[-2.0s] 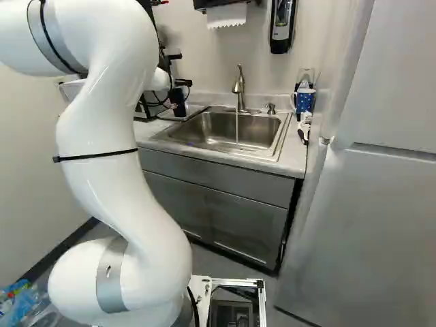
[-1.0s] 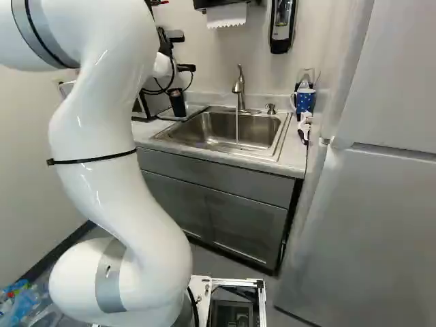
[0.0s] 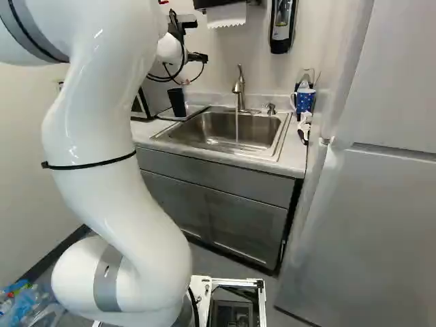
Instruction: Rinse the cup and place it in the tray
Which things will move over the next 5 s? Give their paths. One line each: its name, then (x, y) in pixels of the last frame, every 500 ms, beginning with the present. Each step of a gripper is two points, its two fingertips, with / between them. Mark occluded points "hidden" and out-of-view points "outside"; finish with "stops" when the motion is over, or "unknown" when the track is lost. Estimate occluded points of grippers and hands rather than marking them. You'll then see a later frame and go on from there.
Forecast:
black gripper with orange tips: (179, 59)/(206, 59) (184, 56)/(211, 58) (189, 54)/(216, 57) (194, 53)/(221, 56) (199, 52)/(226, 55) (205, 51)/(231, 55) (208, 51)/(235, 54) (212, 51)/(238, 54) (214, 51)/(241, 54) (215, 52)/(242, 56) (215, 55)/(242, 58)

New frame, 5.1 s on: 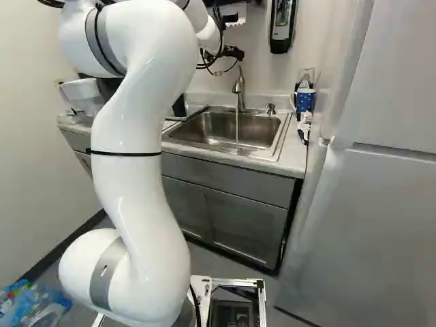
black gripper with orange tips: (215, 55)/(242, 59) (215, 58)/(241, 62) (214, 61)/(240, 64) (210, 62)/(237, 65) (205, 62)/(234, 64) (197, 68)/(227, 68) (192, 79)/(223, 79) (187, 90)/(219, 91) (191, 97)/(223, 97) (197, 99)/(230, 99) (197, 99)/(230, 99)

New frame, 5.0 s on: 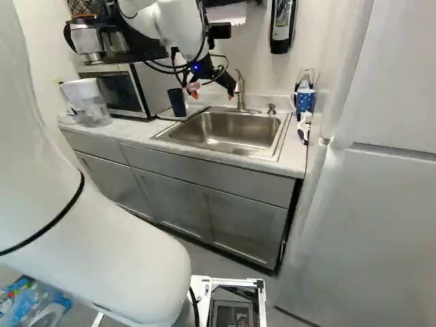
metal faucet handle: (240, 76) (244, 74) (247, 73) (251, 72) (256, 70) stops
black gripper with orange tips: (197, 99)/(230, 99) (197, 99)/(230, 99) (197, 99)/(230, 99) (197, 99)/(230, 99) (197, 99)/(230, 99) (197, 99)/(230, 99) (197, 100)/(230, 100) (196, 102)/(230, 103) (197, 109)/(230, 109) (197, 116)/(229, 116) (194, 126)/(226, 126)

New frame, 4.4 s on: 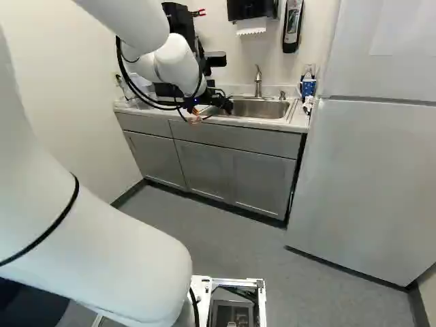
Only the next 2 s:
black gripper with orange tips: (198, 114)/(230, 114) (194, 124)/(227, 124) (191, 134)/(223, 134) (188, 144)/(220, 144) (186, 153)/(218, 151)

